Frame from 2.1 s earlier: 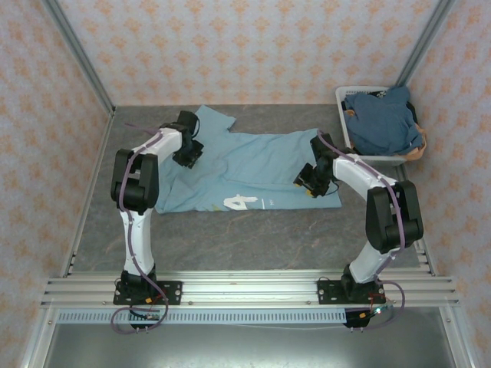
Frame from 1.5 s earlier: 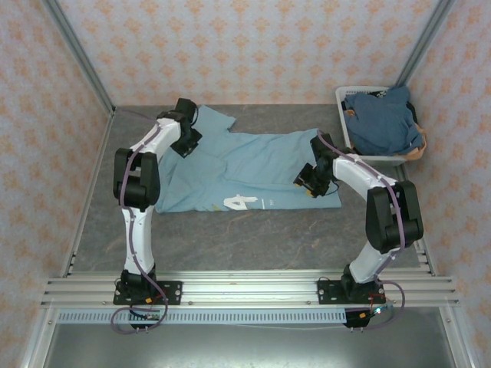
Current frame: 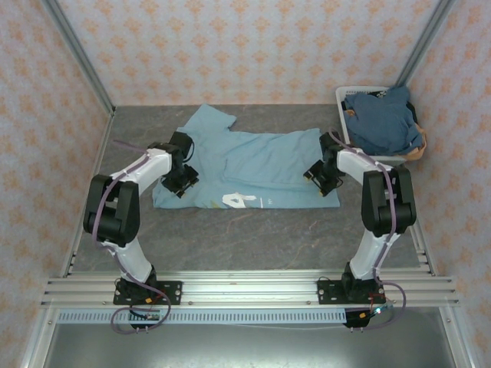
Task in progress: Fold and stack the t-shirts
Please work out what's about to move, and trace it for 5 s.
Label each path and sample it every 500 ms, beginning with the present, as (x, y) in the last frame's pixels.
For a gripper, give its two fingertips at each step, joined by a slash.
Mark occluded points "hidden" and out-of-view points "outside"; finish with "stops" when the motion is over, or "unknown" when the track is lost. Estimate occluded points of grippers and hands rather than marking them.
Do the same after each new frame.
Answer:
light blue t-shirt: (240, 166) (240, 166) (240, 166) (240, 167) (236, 173) (230, 185) (226, 195) stops
robot's left gripper: (185, 193)/(193, 187) (182, 192)/(190, 186) (166, 197)/(174, 191) (163, 202)/(170, 197) (151, 215)/(157, 209) (143, 236)/(148, 230) (143, 177)/(151, 169) (173, 134)/(184, 128) (179, 129)/(190, 120) (187, 131)/(199, 124) (190, 134)/(191, 133)
robot's right gripper: (305, 181)/(317, 190) (307, 170)/(316, 178) (310, 166)/(318, 173) (320, 189)/(325, 193) (321, 200)/(326, 202) (319, 221)/(325, 224) (309, 184)/(321, 189) (299, 149)/(312, 152) (299, 153)/(311, 156) stops

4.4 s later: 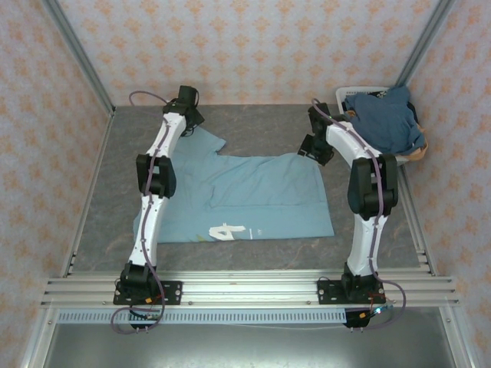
light blue t-shirt: (226, 195) (226, 195) (226, 195) (226, 195) (226, 195) (226, 195) (226, 195) (226, 193) (227, 189) (230, 195) (233, 205)
robot's left gripper: (186, 129)/(198, 121) (189, 134)/(194, 132) (196, 140)/(196, 140) (199, 140)/(199, 140) (197, 138)/(197, 138) (189, 129)/(189, 129) (190, 129)/(190, 129) (179, 121)/(179, 121) (174, 118)/(174, 117) (167, 145)/(167, 145) (153, 193)/(153, 193)
robot's right gripper: (301, 157)/(313, 161) (301, 155)/(313, 159) (302, 150)/(311, 153) (303, 150)/(309, 152) (309, 151)/(309, 151) (306, 142)/(315, 145) (307, 151)/(309, 152) (309, 147)/(309, 147) (309, 141)/(309, 141) (312, 147)/(312, 147) (324, 177)/(324, 177)

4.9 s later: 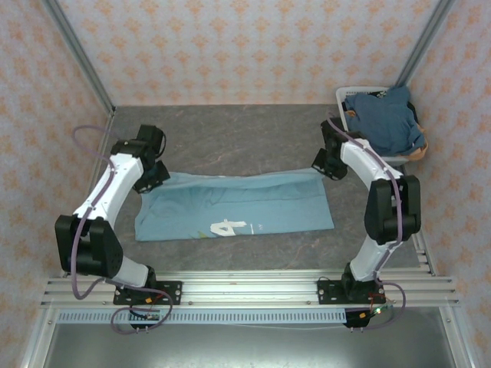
robot's left gripper: (155, 185)/(155, 185) (147, 213)/(147, 213) (146, 227)/(146, 227) (149, 230)/(149, 230) (152, 230)/(152, 230) (151, 226)/(157, 222) (145, 188)/(157, 177) (154, 186)/(158, 183) (156, 186)/(156, 186) (162, 177)/(162, 177) (163, 179)/(163, 179)
robot's right gripper: (322, 173)/(322, 173) (327, 184)/(327, 184) (327, 196)/(327, 196) (329, 193)/(329, 193) (332, 210)/(332, 210) (329, 210)/(334, 212) (317, 184)/(328, 189) (316, 186)/(323, 189) (330, 186)/(330, 186) (329, 171)/(336, 173) (330, 196)/(339, 201)

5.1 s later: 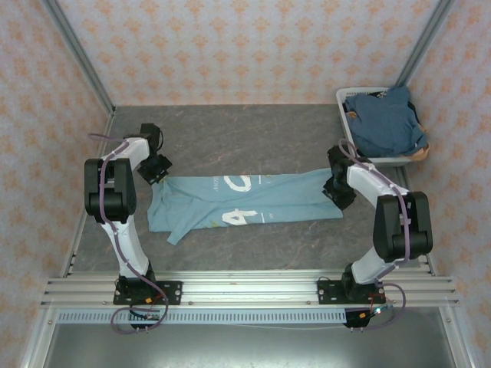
robot's left gripper: (163, 179)/(163, 179) (163, 179)/(163, 179) (163, 179)/(163, 179) (163, 179)/(163, 179) (163, 179)/(163, 179) (167, 176)/(167, 176) (156, 184)/(166, 178) (169, 240)/(177, 234) (177, 233)/(177, 233) (168, 211)/(168, 211) (165, 211)/(165, 211)
robot's right gripper: (328, 198)/(336, 204) (325, 197)/(333, 203) (328, 203)/(331, 206) (337, 202)/(337, 202) (339, 220)/(339, 220) (341, 211)/(341, 211) (339, 202)/(347, 208) (309, 192)/(319, 196) (305, 192)/(314, 195) (305, 191)/(314, 195) (306, 195)/(315, 199)

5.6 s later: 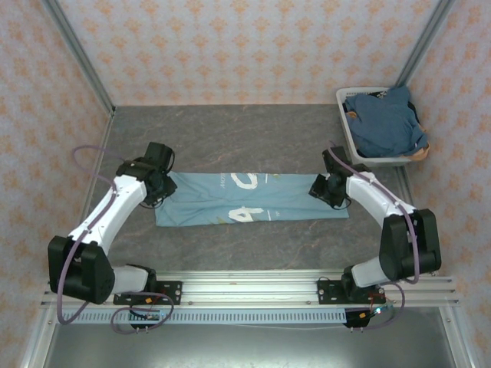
light blue t-shirt: (250, 198) (250, 198) (261, 185) (273, 181) (269, 181) (269, 181) (269, 181) (269, 182) (268, 182) (266, 183) (264, 184)
robot's left gripper: (159, 198)/(166, 194) (185, 208)/(187, 206) (206, 146)/(207, 145) (246, 122)/(250, 115) (236, 139)/(245, 133) (254, 246)/(264, 246) (246, 250)/(257, 249) (254, 257)/(265, 254) (259, 256)/(259, 256) (251, 256)/(251, 256) (246, 258)/(246, 258)
robot's right gripper: (311, 195)/(320, 198) (313, 189)/(321, 190) (310, 215)/(317, 218) (277, 220)/(285, 228) (300, 206)/(310, 216) (302, 228)/(316, 232) (299, 242)/(305, 244) (298, 246)/(301, 248) (304, 247)/(315, 251) (295, 251)/(305, 253) (292, 243)/(304, 245)

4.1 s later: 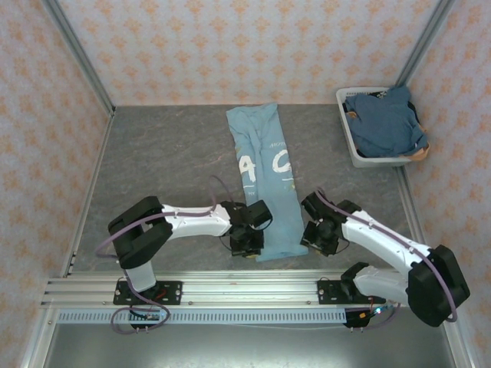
light blue t-shirt: (268, 182) (266, 183) (263, 184) (262, 181) (261, 174) (260, 166) (260, 155) stops
robot's left gripper: (255, 256)/(256, 256) (251, 256)/(251, 256) (245, 258)/(245, 258) (243, 257)/(243, 257) (244, 245)/(244, 245) (240, 203)/(240, 203) (241, 166)/(241, 166) (231, 159)/(243, 153) (235, 192)/(247, 184) (244, 201)/(250, 195) (249, 179)/(249, 179)
robot's right gripper: (304, 248)/(314, 251) (294, 251)/(304, 253) (291, 243)/(304, 246) (288, 252)/(295, 253) (288, 238)/(288, 238) (286, 196)/(286, 196) (280, 163)/(280, 163) (273, 142)/(284, 147) (283, 175)/(297, 182) (280, 189)/(290, 195) (284, 179)/(284, 179)

